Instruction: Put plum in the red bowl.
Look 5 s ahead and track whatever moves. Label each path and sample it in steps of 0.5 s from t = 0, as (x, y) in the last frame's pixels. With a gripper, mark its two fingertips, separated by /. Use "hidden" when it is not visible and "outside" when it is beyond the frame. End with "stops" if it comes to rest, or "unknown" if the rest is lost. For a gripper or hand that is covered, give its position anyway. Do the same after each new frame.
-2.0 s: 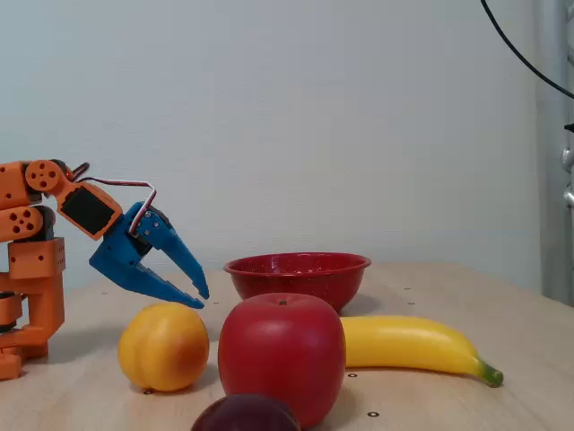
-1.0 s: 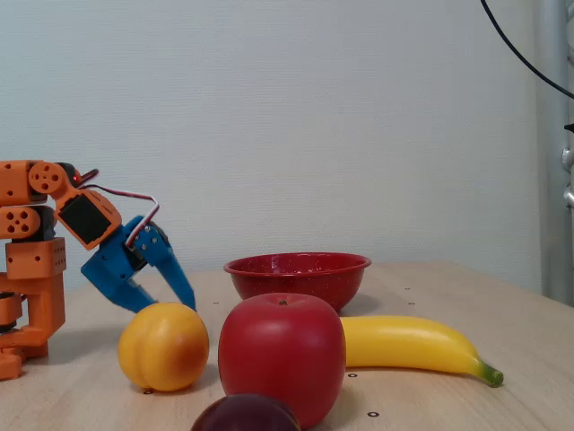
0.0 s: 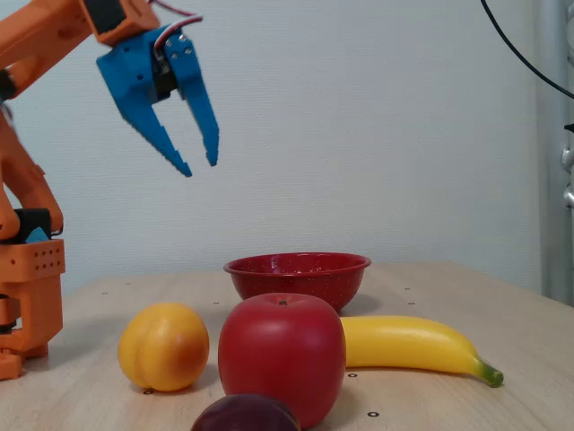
blue robot gripper: (189, 176)/(213, 165) (178, 224)/(228, 215) (135, 318)/(324, 233) (114, 429)/(350, 306) (124, 429)/(370, 351) (155, 429)/(389, 359) (161, 429)/(394, 368) (163, 429)/(399, 371) (170, 429)/(408, 368) (156, 429)/(396, 381) (157, 429)/(368, 417)

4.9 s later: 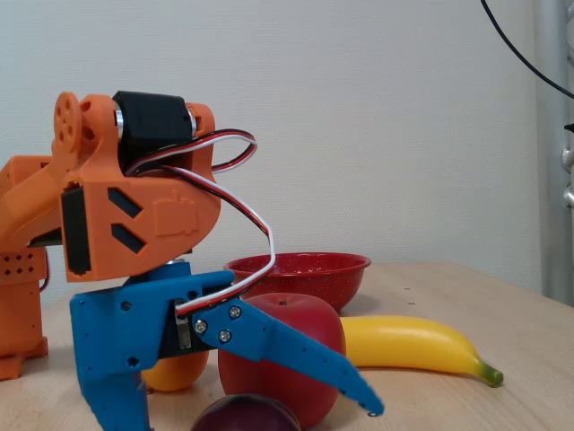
dark purple plum: (246, 429) (231, 429) (238, 390) (266, 211) (268, 128) (261, 112) (271, 180) (279, 231) (273, 254) (268, 276) (290, 277)
blue robot gripper: (156, 429)/(381, 412) (160, 429)/(326, 429) (171, 402)/(330, 391) (223, 268)/(349, 214) (243, 174)/(327, 125) (248, 148)/(300, 103) (262, 211)/(298, 174) (267, 238)/(293, 211) (258, 224)/(275, 205) (249, 209)/(257, 199) (233, 255)/(237, 246)

